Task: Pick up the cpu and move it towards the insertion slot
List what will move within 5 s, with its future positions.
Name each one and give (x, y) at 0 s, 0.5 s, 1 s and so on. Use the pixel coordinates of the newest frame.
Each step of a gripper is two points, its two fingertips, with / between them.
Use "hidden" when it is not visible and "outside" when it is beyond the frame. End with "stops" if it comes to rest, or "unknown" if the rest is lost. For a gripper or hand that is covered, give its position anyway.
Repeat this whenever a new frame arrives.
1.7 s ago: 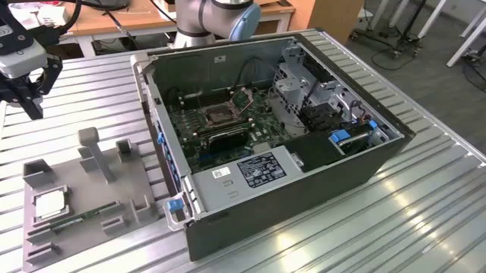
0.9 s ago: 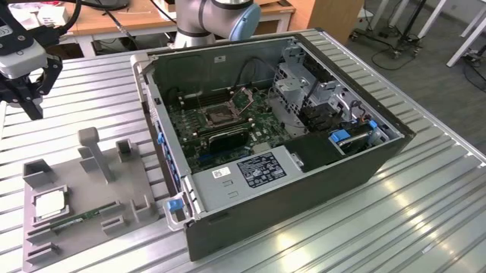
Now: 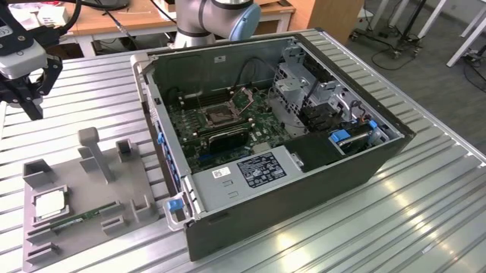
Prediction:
black two-finger gripper: (34, 119)/(40, 118) (34, 120)/(40, 118) (34, 121)/(39, 119) (32, 121)/(38, 120) (31, 122)/(37, 120) (28, 123)/(34, 121) (26, 123)/(32, 122) (25, 124)/(31, 123) (21, 127)/(27, 126) (16, 131)/(22, 129) (12, 134)/(18, 133)

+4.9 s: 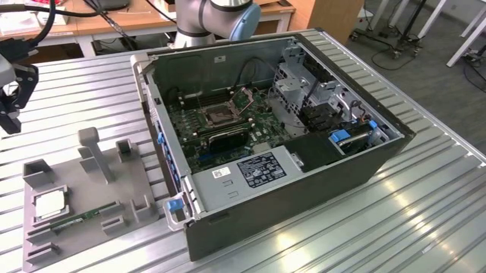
black two-finger gripper: (12, 133)/(18, 132) (11, 138)/(17, 136) (10, 142)/(16, 141) (8, 146)/(14, 145) (7, 149)/(13, 148) (6, 152)/(12, 150) (5, 154)/(11, 152) (6, 155)/(12, 154) (7, 157)/(13, 155) (9, 158)/(15, 157) (10, 159)/(16, 158)

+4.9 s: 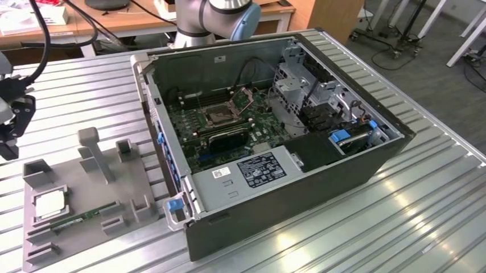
black two-finger gripper: (10, 159)/(16, 158) (11, 160)/(17, 158) (11, 161)/(17, 159) (12, 162)/(18, 160) (13, 163)/(19, 162) (16, 166)/(22, 164) (18, 168)/(25, 167) (21, 171)/(27, 169) (22, 173)/(28, 172) (23, 177)/(29, 175) (24, 180)/(30, 179)

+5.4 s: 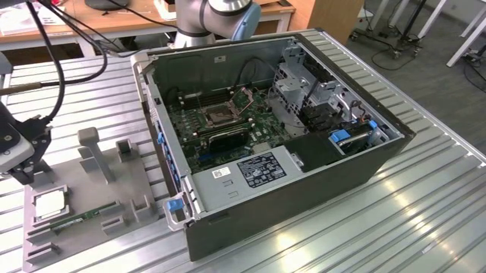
black two-finger gripper: (25, 184)/(31, 182) (27, 188)/(33, 186) (29, 191)/(35, 190) (32, 194)/(38, 192) (33, 195)/(39, 193) (33, 196)/(40, 195) stops

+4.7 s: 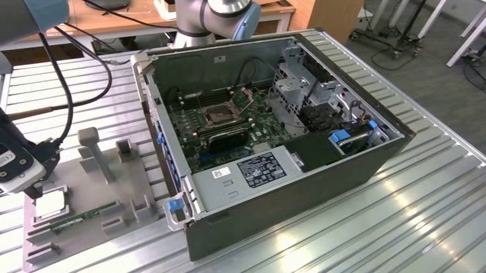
black two-finger gripper: (34, 198)/(40, 196) (30, 199)/(44, 195) (27, 201)/(47, 194) (23, 202)/(50, 193) (20, 202)/(54, 192) (17, 203)/(56, 191) (17, 203)/(56, 191) (19, 205)/(57, 192) (21, 206)/(59, 194) (23, 208)/(61, 196) (25, 210)/(63, 197)

